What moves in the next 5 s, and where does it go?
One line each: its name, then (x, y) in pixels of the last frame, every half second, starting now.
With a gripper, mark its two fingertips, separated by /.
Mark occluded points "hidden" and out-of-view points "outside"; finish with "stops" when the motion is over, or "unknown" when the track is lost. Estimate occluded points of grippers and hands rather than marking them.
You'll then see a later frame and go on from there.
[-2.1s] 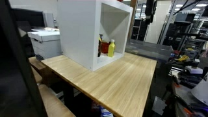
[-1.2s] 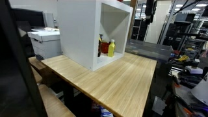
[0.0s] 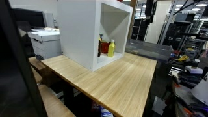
gripper: (150, 23)/(147, 25) (150, 23)/(146, 25) (148, 23)/(144, 24) (147, 23)/(142, 24) (147, 22)/(141, 24) (148, 21)/(141, 22) (148, 20)/(141, 21) (148, 21)/(141, 22) (149, 21)/(142, 22) (152, 20)/(144, 21) (153, 20)/(145, 21)

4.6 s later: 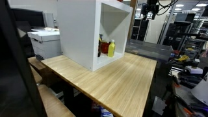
gripper: (153, 20)/(145, 21) (153, 20)/(145, 21) (153, 22)/(144, 23) (155, 23)/(145, 24) (155, 26)/(145, 26) (153, 28)/(144, 29) (152, 29)/(143, 31) (153, 30)/(144, 31) (151, 32)/(143, 33) stops

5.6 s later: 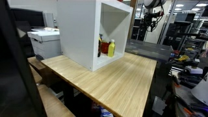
gripper: (151, 32)/(143, 33) (151, 32)/(143, 33) (150, 32)/(143, 33) (150, 31)/(143, 33) (149, 31)/(143, 33) (148, 30)/(143, 33) (147, 30)/(143, 33) (147, 31)/(142, 33) (146, 32)/(142, 34) (147, 33)/(143, 35) (148, 35)/(144, 36)

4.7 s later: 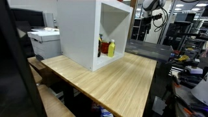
gripper: (148, 34)/(144, 35) (148, 35)/(144, 37) (147, 36)/(143, 38) (146, 36)/(142, 38) (147, 38)/(142, 39) (146, 38)/(142, 40) (144, 40)/(140, 42) (143, 41)/(139, 43) (143, 42)/(140, 43) (143, 42)/(140, 44) (145, 44)/(142, 46)

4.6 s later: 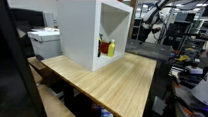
gripper: (144, 42)/(141, 44) (145, 44)/(142, 46) (147, 46)/(144, 48) (147, 48)/(146, 50) (148, 49)/(147, 51) (149, 49)/(148, 52) stops

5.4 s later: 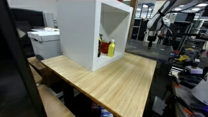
gripper: (149, 50)/(148, 52) (148, 51)/(147, 53) (146, 51)/(146, 54) (145, 52)/(144, 55) (143, 53)/(143, 56) (142, 52)/(142, 54) stops

